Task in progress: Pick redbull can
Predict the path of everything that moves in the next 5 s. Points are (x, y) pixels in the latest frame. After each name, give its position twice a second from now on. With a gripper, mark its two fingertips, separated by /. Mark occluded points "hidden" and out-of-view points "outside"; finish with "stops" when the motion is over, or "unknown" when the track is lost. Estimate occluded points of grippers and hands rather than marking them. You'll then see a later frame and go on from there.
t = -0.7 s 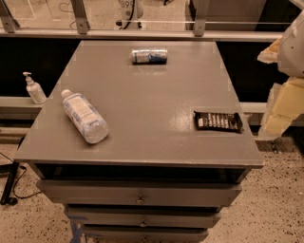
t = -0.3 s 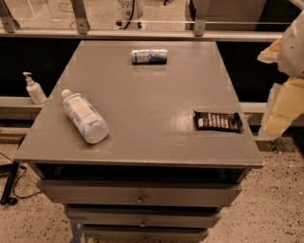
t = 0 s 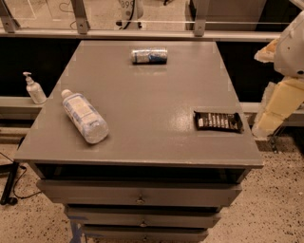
robot gripper: (256, 135)/(256, 57) (233, 112)/(239, 44) (210, 90)/(223, 32) (204, 88)/(219, 33) (188, 83)/(208, 37) (176, 77)/(196, 39) (165, 71)/(186, 41) (157, 69)/(178, 43) (151, 70)/(171, 46) (146, 66)/(164, 43) (146, 62)/(156, 48)

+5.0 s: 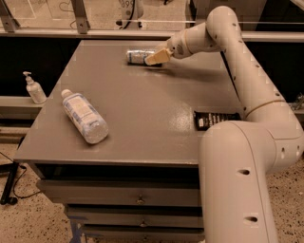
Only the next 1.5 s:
silver and blue Red Bull can: (144, 57) (141, 59) (135, 62) (135, 51)
robot gripper: (146, 62)/(156, 48) (145, 62)/(153, 51) (142, 65)/(148, 54) (143, 54)/(149, 40)

